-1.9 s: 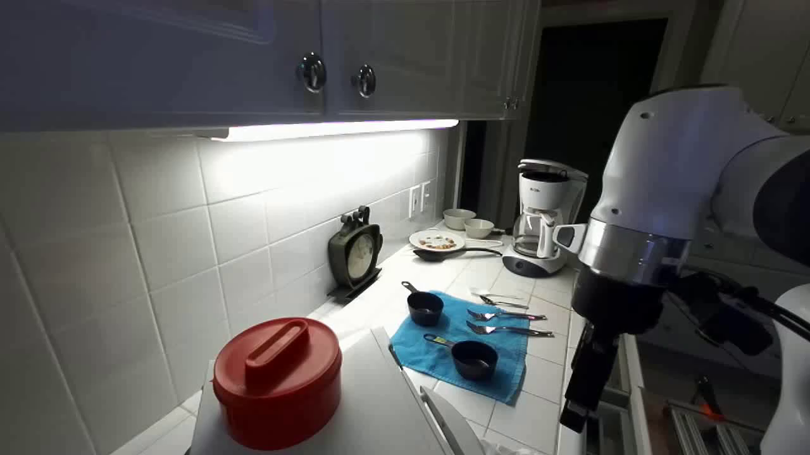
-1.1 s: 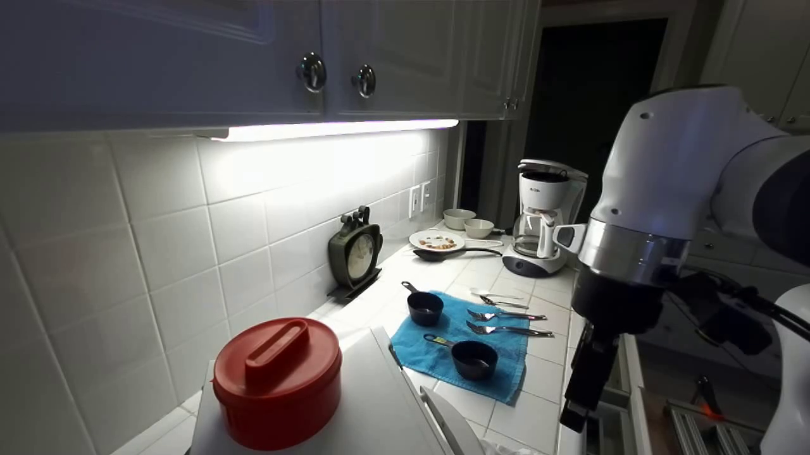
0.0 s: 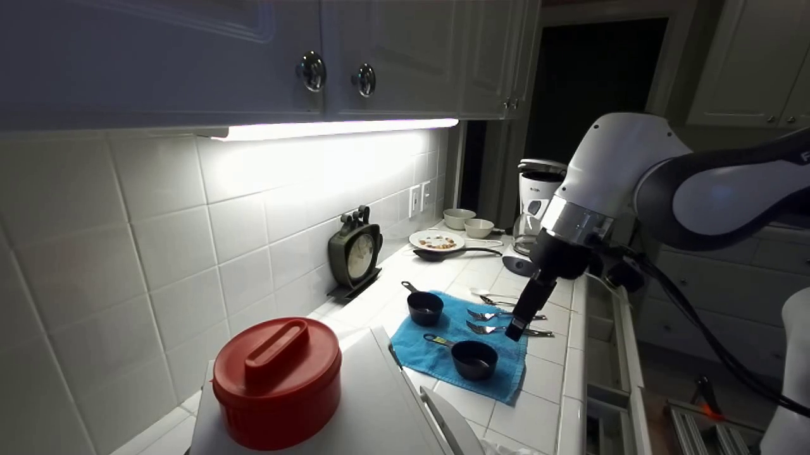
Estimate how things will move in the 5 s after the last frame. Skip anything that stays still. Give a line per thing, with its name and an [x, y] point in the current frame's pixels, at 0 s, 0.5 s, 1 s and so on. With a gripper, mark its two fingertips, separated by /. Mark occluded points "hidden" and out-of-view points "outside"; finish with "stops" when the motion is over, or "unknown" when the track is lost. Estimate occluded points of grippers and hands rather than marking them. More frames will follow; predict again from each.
gripper: [524, 317]/[511, 336] [526, 317]/[511, 334] [537, 300]/[515, 311] [524, 292]/[506, 304] [523, 292]/[506, 304] [517, 296]/[506, 312] [518, 298]/[512, 316] [515, 294]/[510, 313] [511, 291]/[505, 311] [512, 290]/[503, 309] [511, 286]/[500, 303]

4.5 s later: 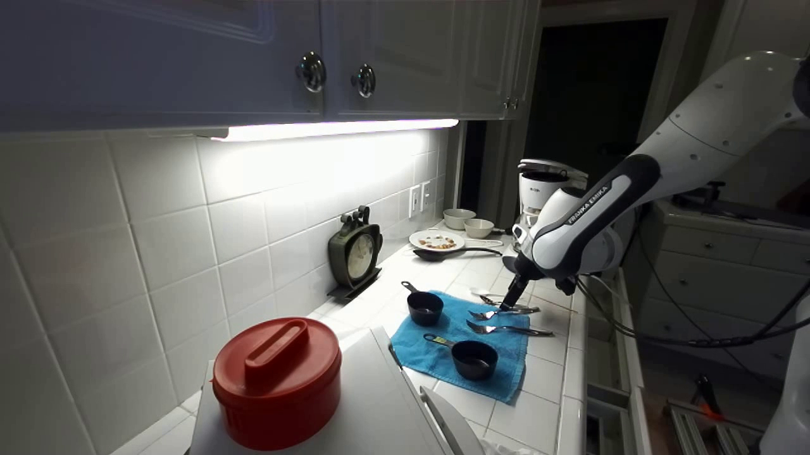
metal spoon: [500, 302] [500, 302] [500, 302] [500, 302] [500, 302] [498, 302] [493, 301] [491, 301] [486, 298] [481, 295] [479, 301]
gripper: [512, 290]/[503, 308] [511, 286]/[500, 303] [511, 288]/[499, 304] [505, 291]/[495, 304] [501, 292]/[493, 302] [497, 295]/[490, 303] [490, 299]/[488, 301] [488, 298]/[487, 299] [482, 295]/[481, 296] stops

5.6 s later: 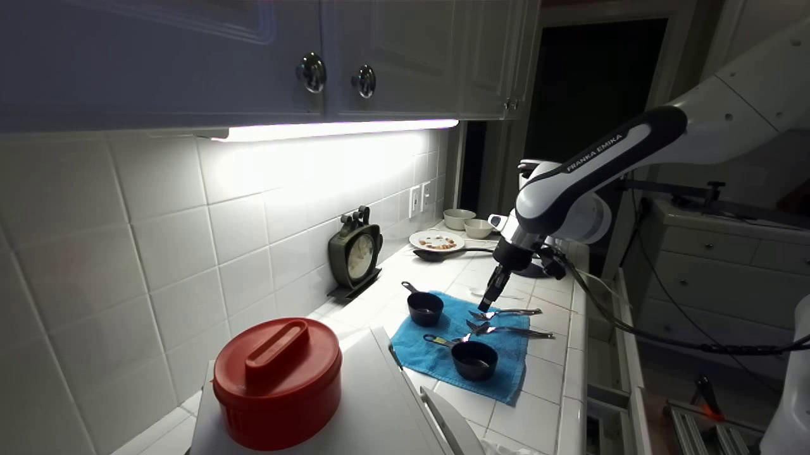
gripper: [483, 308]/[482, 310] [484, 308]/[484, 312] [475, 306]/[479, 321] [468, 311]/[483, 333] [464, 318]/[480, 338] [459, 326]/[469, 338] [457, 328]/[466, 339] [452, 330]/[464, 345] [453, 337]/[460, 344] [454, 331]/[455, 332] [454, 320]/[455, 321]

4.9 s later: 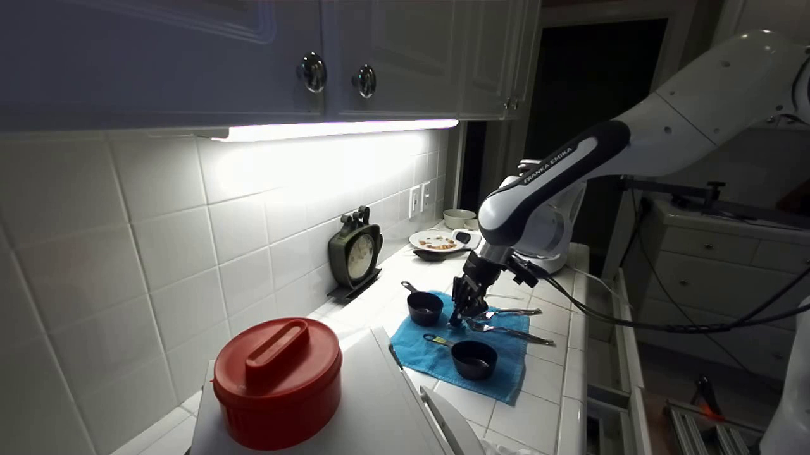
metal spoon: [464, 324] [467, 318] [479, 314] [491, 318] [502, 324] stops
gripper: [454, 323]/[455, 325] [461, 312]/[462, 313] [476, 304]/[476, 306] [496, 303]/[496, 304] [506, 307]/[506, 309] [514, 312]/[511, 321] [514, 321]/[512, 326] [510, 320]/[507, 331] [504, 327]/[504, 330] [501, 329]/[500, 332] [493, 330]/[493, 335]

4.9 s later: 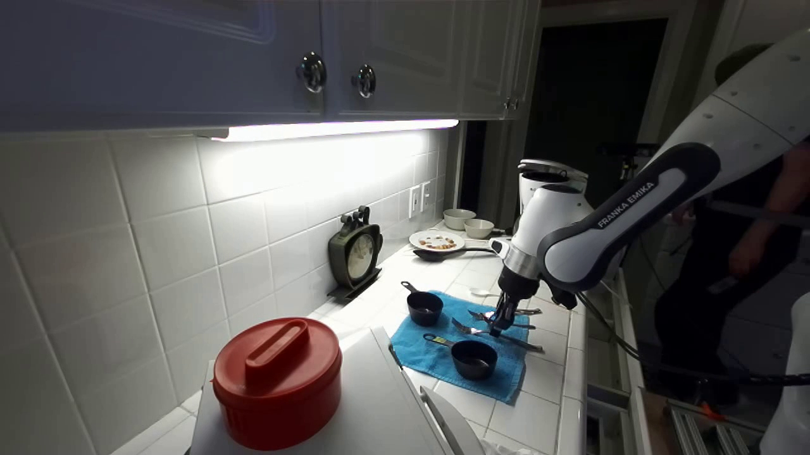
gripper: [494, 331]/[493, 334] [494, 315]/[492, 328] [507, 287]/[502, 307] [513, 279]/[508, 299] [512, 278]/[505, 298] [508, 279]/[499, 298] [499, 282]/[488, 298] [490, 289]/[486, 295] [483, 290]/[482, 291] stops

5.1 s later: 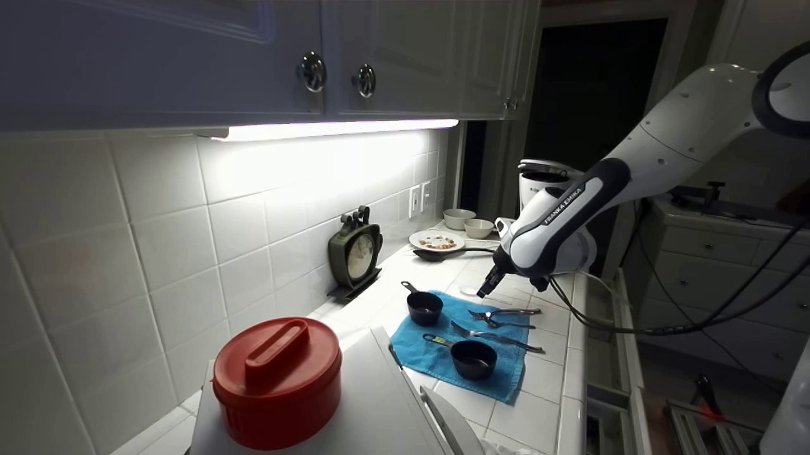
white plastic spoon: [483, 294] [483, 294] [483, 294] [483, 295] [482, 296] [478, 298] [474, 299] stops
gripper: [484, 287]/[480, 295] [490, 282]/[480, 298] [487, 289]/[480, 300] [483, 287]/[477, 296] [478, 290]/[474, 297] [472, 293]/[472, 294] [465, 294]/[464, 296] [463, 288]/[462, 290] [465, 284]/[459, 295] [466, 290]/[460, 302] [466, 291]/[460, 302]

